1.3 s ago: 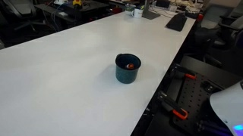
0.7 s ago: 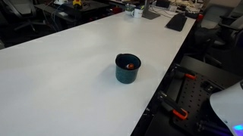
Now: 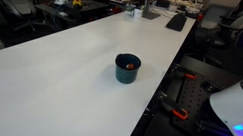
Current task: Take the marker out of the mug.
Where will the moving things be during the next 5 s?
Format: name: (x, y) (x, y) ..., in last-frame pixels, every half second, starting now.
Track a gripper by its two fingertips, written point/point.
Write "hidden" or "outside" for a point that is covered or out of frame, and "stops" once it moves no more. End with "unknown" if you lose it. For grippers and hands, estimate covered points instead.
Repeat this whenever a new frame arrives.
gripper: outside (138, 31)/(123, 33) (137, 33)/(122, 36) (130, 41)/(115, 42) (125, 46)/(111, 46) (124, 47)/(110, 50) (123, 51)/(106, 54) (128, 54)/(110, 56) (138, 56)/(120, 59) (143, 61)/(131, 64) (141, 64)/(138, 65)

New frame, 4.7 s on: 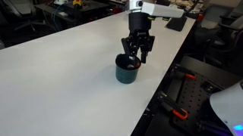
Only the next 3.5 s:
red and white marker: (130, 67) (130, 64) (130, 61) (129, 54) (124, 20) (128, 18) (137, 33) (141, 43)
gripper: (143, 63)/(134, 65) (142, 64)/(139, 65) (142, 62)/(139, 63) (142, 51)/(139, 53) (139, 18)/(136, 18) (139, 17)/(137, 19) (148, 35)/(147, 36) (149, 49)/(147, 51)

